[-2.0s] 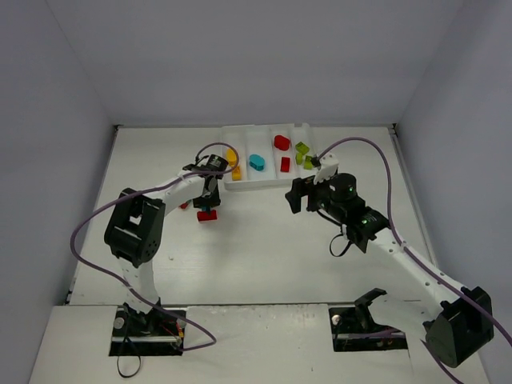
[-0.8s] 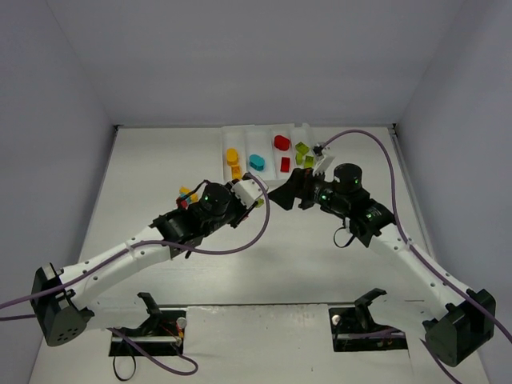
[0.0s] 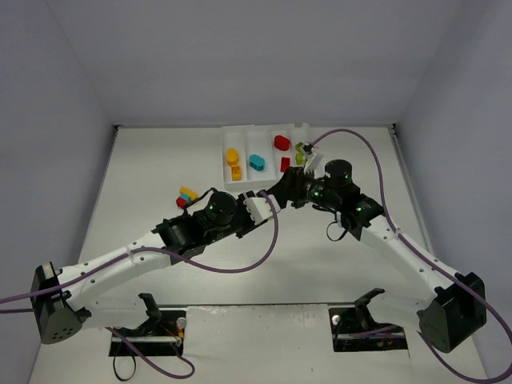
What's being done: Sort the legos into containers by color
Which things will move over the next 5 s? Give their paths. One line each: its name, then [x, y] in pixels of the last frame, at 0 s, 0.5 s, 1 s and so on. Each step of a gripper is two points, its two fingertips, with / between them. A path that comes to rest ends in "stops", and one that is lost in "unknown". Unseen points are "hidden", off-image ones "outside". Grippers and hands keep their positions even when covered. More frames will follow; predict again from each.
long lime green brick: hidden hidden hidden [294, 193] [298, 167] hidden hidden [297, 135] stops
long red brick: hidden hidden hidden hidden [229, 187] [224, 193] [225, 194] [227, 194] [229, 201] [230, 207] [231, 209]
robot's left gripper: [256, 208]/[259, 213] [255, 206]/[258, 212] [255, 206]/[259, 212] [257, 212]/[261, 218] [239, 196]/[244, 201] [221, 176]/[226, 179] [222, 179]/[227, 182] [224, 179]/[229, 182] [227, 185]/[231, 190] [236, 193]/[239, 199] [235, 193]/[238, 199]
robot's right gripper: [262, 197]/[273, 194] [260, 202]/[269, 200] [264, 201]/[268, 200] [283, 193]/[288, 192] [296, 168]/[302, 167] [300, 143]/[306, 142] [297, 136]/[303, 134] [292, 134]/[308, 130] [283, 132]/[297, 129] [250, 186]/[261, 184] [238, 198]/[247, 194]

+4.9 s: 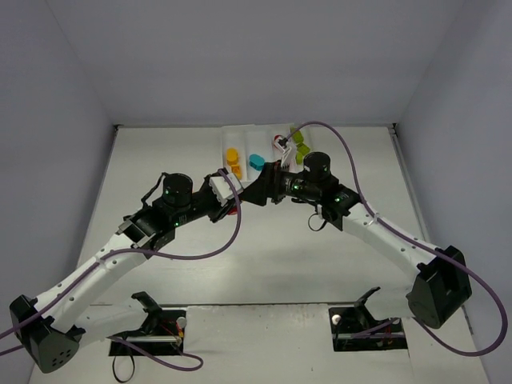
long red brick: [230, 209] [232, 210] [232, 211] [236, 208] [247, 196] [253, 186] [252, 184] [250, 184] [250, 184] [249, 185] [242, 183]
small teal square brick: hidden hidden hidden [242, 200] [250, 192] [257, 185] [258, 182] [257, 181] [257, 181] [258, 182] [250, 179]
small yellow lego piece: hidden hidden hidden [246, 196] [256, 189] [265, 180] [265, 177] [264, 176] [264, 176] [267, 175] [275, 167]
robot's left gripper: [235, 192]/[238, 198] [236, 194]/[239, 199] [236, 195]/[239, 201] [234, 193]/[240, 204] [218, 180]/[235, 194] [222, 174]/[238, 184] [239, 172]/[248, 185] [248, 176]/[255, 189] [253, 176]/[256, 184] [253, 180]/[255, 184] [245, 177]/[247, 181]
robot's right gripper: [240, 196]/[249, 192] [238, 198]/[245, 195] [239, 197]/[243, 196] [244, 197]/[248, 196] [257, 187]/[261, 185] [264, 182]/[266, 179] [267, 177]/[268, 173] [266, 179]/[266, 174] [264, 178]/[265, 173] [266, 179]/[267, 174] [275, 170]/[277, 166]

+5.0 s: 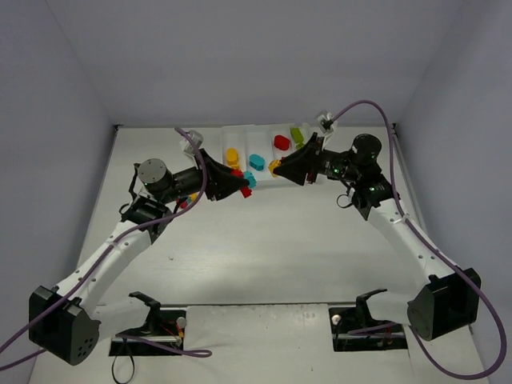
long red brick: [242, 183] [211, 181] [205, 182] [206, 185] [212, 193] [210, 201] stops
small teal square brick: [250, 179] [217, 177] [211, 178] [213, 181] [219, 189] [219, 199] [222, 206] [222, 206] [223, 203] [242, 171] [257, 147]
small yellow lego piece: [275, 167] [246, 157] hidden hidden [234, 147] stops
robot's left gripper: [243, 176]/[245, 180] [204, 168]/[210, 170] [203, 177]/[209, 179] [206, 179]/[211, 181] [214, 185]/[218, 188] [214, 194]/[217, 200] [217, 202]/[220, 209] [217, 202]/[220, 209] [217, 202]/[220, 209] [217, 203]/[220, 210] [215, 199]/[219, 205]
robot's right gripper: [275, 169]/[277, 165] [248, 156]/[252, 155] [231, 151]/[235, 150] [226, 146]/[239, 141] [252, 144]/[260, 135] [248, 180]/[255, 177] [233, 196]/[237, 197] [222, 208]/[226, 209] [223, 208]/[224, 208] [257, 185]/[259, 186] [257, 149]/[261, 148]

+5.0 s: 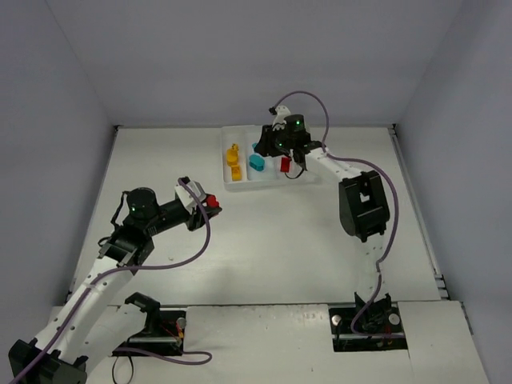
long red brick: [212, 202] [213, 201] [215, 199] [223, 186] [234, 178] [239, 176] [255, 167] [278, 151] [276, 150] [277, 155] [277, 155]
robot's left gripper: [215, 199]/[219, 205] [216, 199]/[219, 204] [218, 195]/[222, 201] [221, 180]/[224, 178] [231, 170]/[234, 167] [234, 171]/[236, 168] [201, 169]/[214, 159] [163, 182]/[182, 176] [158, 184]/[178, 180] [172, 189]/[191, 191] [178, 189]/[195, 196]
robot's right gripper: [257, 150]/[262, 149] [256, 149]/[267, 146] [257, 155]/[266, 150] [250, 199]/[258, 188] [237, 191]/[247, 176] [240, 179]/[242, 177] [258, 170]/[261, 168] [280, 153]/[284, 153] [275, 156]/[284, 156] [279, 155]/[289, 154] [288, 188]/[298, 185]

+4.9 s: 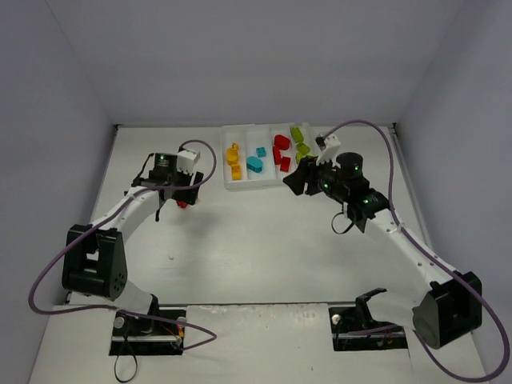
long yellow brick: [189, 194] [189, 194] [190, 194] [214, 187] [236, 194] [240, 202] [246, 196] [252, 173] [244, 160] [232, 167] [228, 171]
robot's left gripper: [179, 190]/[195, 196] [176, 196]/[189, 201] [183, 200]/[189, 202] [201, 178]/[206, 181] [229, 200]/[232, 206] [229, 203]/[232, 210] [230, 204]/[233, 210] [220, 200]/[224, 206] [206, 188]/[210, 192] [207, 188]/[211, 192] [212, 189]/[216, 194]
robot's right gripper: [286, 180]/[296, 177] [289, 195]/[299, 191] [289, 198]/[299, 194] [280, 198]/[290, 195] [248, 199]/[259, 194] [235, 206]/[245, 201] [237, 206]/[241, 204] [265, 170]/[270, 169] [244, 163]/[249, 163] [229, 166]/[238, 164] [235, 165]/[246, 163]

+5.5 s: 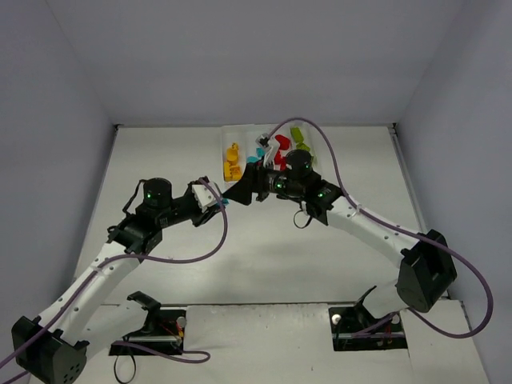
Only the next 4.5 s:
small teal square brick: [223, 201] [223, 203] [225, 205] hidden [228, 199] [229, 198] [227, 200] [227, 199] [238, 193] [253, 174]
robot's left gripper: [219, 198]/[222, 204] [221, 200]/[224, 206] [222, 201]/[225, 207] [221, 200]/[224, 206] [217, 194]/[226, 213] [218, 196]/[226, 214] [219, 194]/[227, 210] stops
robot's right gripper: [226, 194]/[237, 188] [228, 200]/[238, 195] [221, 205]/[230, 200] [222, 203]/[226, 202] [230, 198]/[234, 196] [229, 199]/[233, 197] [228, 201]/[231, 200] [227, 201]/[231, 199] [233, 200]/[236, 199] [254, 180]/[259, 179]

